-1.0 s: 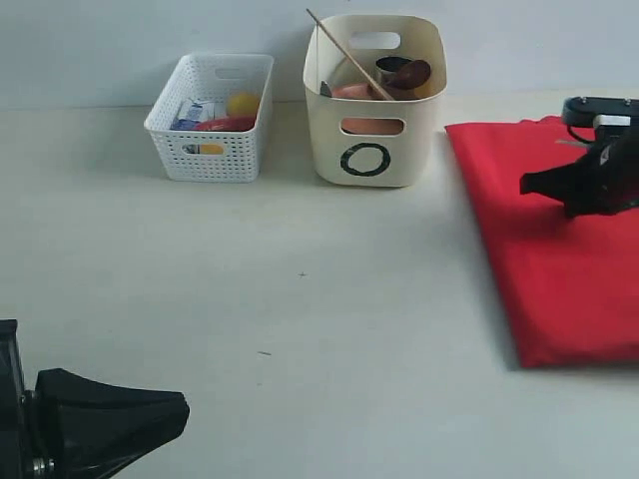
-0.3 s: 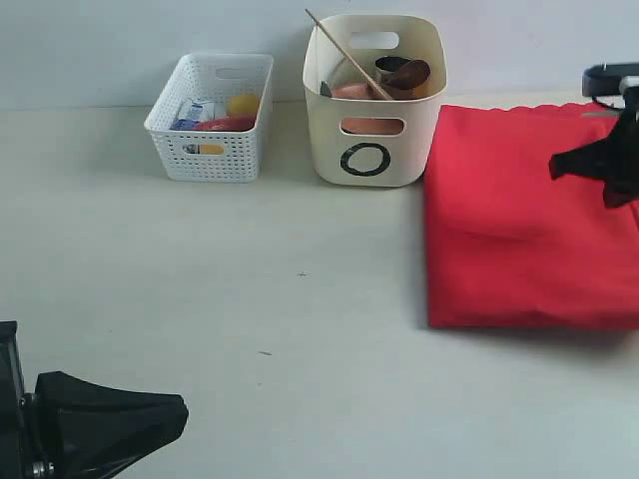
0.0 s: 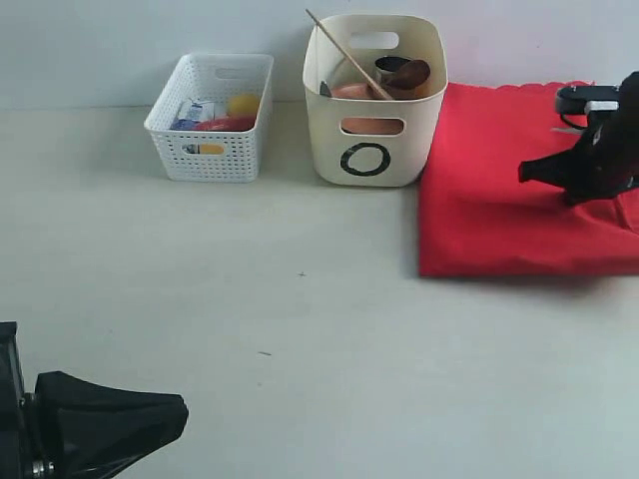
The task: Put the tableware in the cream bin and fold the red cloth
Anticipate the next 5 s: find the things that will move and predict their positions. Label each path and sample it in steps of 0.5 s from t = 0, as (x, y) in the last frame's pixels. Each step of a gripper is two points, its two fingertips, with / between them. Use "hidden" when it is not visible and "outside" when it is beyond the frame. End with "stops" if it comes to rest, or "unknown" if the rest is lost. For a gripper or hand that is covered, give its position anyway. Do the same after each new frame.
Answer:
robot's left gripper: (177, 421)/(178, 424) (179, 417)/(180, 420) (81, 240)/(84, 241) outside outside outside outside outside stops
robot's right gripper: (564, 208)/(565, 208) (578, 144)/(579, 144) outside outside outside outside outside outside outside outside outside

